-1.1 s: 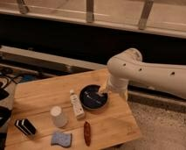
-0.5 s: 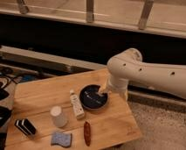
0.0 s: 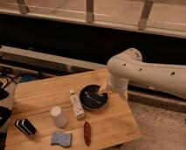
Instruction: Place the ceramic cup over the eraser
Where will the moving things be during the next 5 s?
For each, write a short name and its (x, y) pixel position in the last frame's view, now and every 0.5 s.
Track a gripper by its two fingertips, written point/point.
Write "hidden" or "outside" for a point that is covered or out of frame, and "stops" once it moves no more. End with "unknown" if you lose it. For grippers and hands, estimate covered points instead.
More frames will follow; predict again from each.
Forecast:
robot's right gripper: (101, 93)/(124, 99) (101, 93)/(124, 99) (101, 93)/(124, 99) (99, 94)/(122, 99) (95, 96)/(119, 97) (94, 98)/(117, 97) (92, 100)/(116, 98) (88, 101)/(111, 97) (89, 104)/(112, 98) (89, 106)/(111, 98) (86, 108)/(108, 99)

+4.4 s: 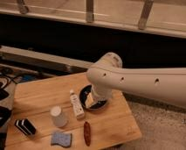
robot's right gripper: (89, 106)/(111, 98) (86, 108)/(108, 99) (78, 105)/(99, 96) (65, 102)/(86, 92) (63, 105)/(83, 93) (61, 104)/(81, 92) (54, 103)/(74, 91) (50, 104)/(69, 91) (48, 108)/(67, 94) (49, 111)/(68, 99) (48, 115)/(66, 103)

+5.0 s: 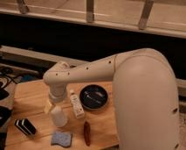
robot's right gripper: (48, 115)/(66, 103) (47, 117)/(66, 105) (49, 119)/(68, 106) (47, 118)/(65, 106) (47, 119)/(65, 107) (49, 119)/(67, 108) (51, 120)/(69, 108) (52, 120)/(70, 108) (53, 120)/(70, 109) (56, 115)/(62, 111) (57, 113)/(58, 112)

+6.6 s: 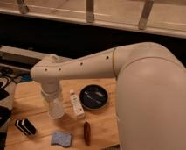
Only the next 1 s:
white ceramic cup: (54, 108) (51, 106) (47, 108)
robot's right gripper: (53, 106)/(55, 105) (49, 103)/(50, 102) (45, 107)/(46, 106)

